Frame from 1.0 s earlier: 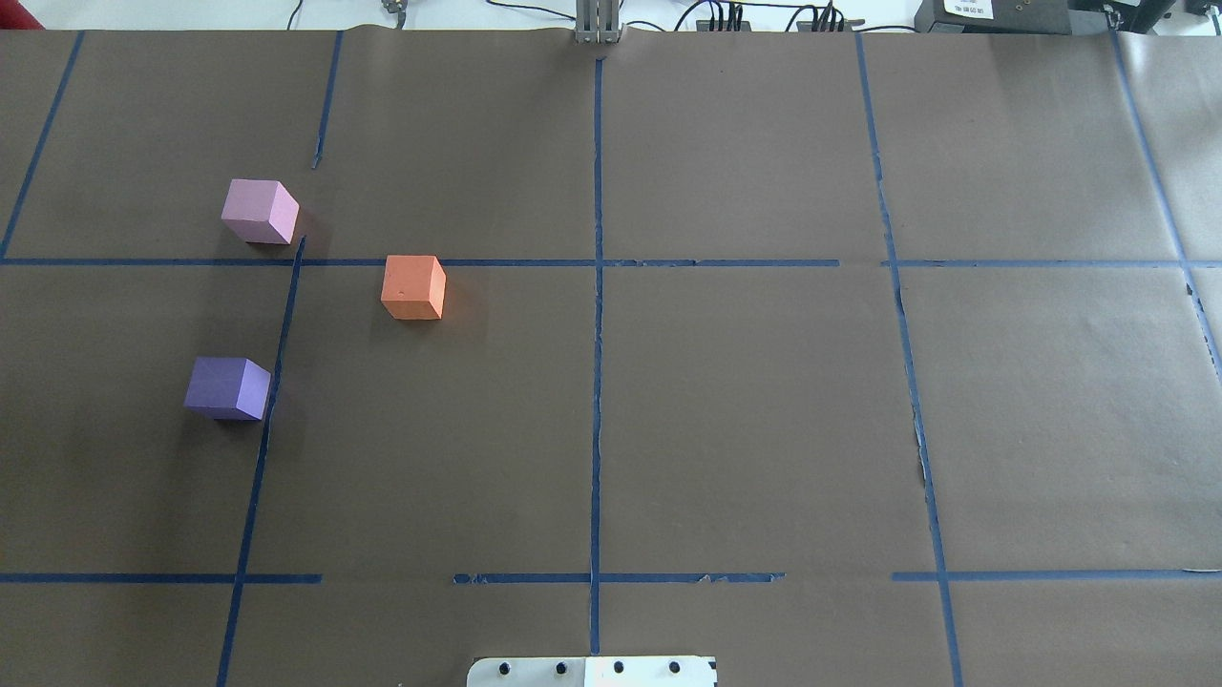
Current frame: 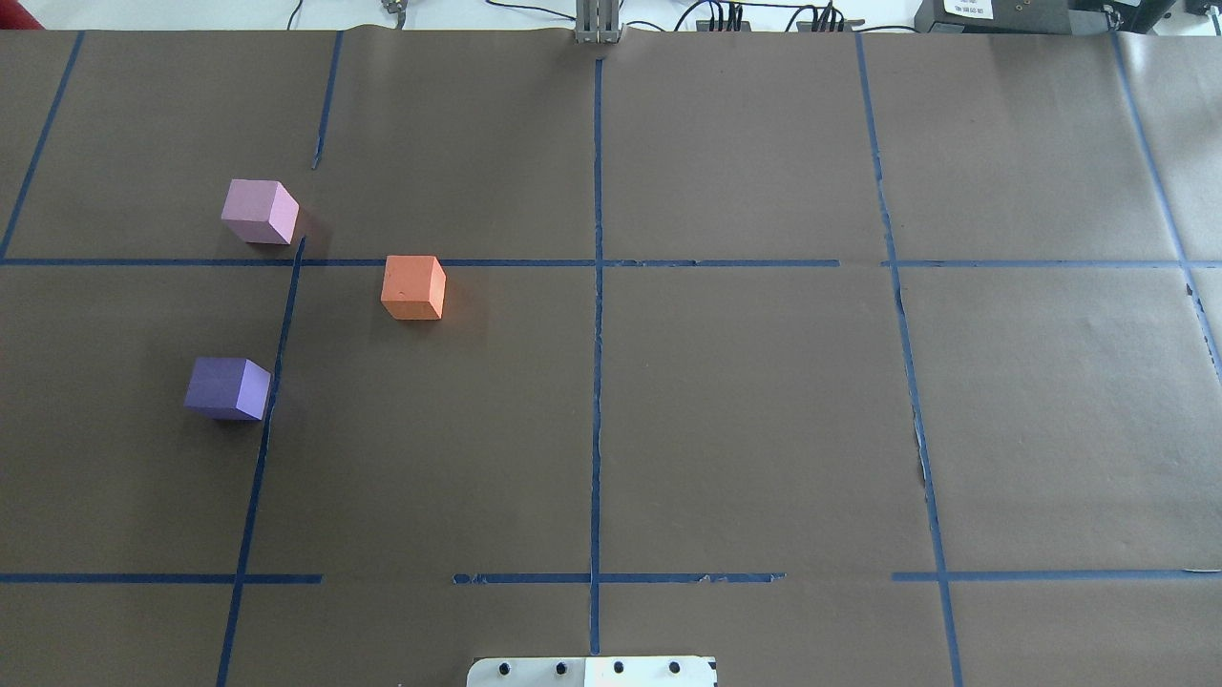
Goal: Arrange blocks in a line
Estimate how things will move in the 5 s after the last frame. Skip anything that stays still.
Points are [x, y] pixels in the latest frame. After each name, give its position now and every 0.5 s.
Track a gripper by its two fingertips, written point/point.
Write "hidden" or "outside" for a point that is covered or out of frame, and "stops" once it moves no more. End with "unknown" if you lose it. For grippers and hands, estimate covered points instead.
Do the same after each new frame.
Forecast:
orange block: [414, 286] [414, 286] [414, 286] [411, 285] [387, 275] [363, 266] [318, 272] [257, 291] [246, 296] stops
robot's left gripper: outside [122, 171]/[189, 182] [331, 236]/[401, 235] [381, 268]/[448, 266] [386, 291]/[451, 289] [382, 278]/[424, 277] [265, 272]/[305, 275] [232, 295]/[272, 299] [195, 270]/[262, 275] [33, 177]/[104, 195] outside

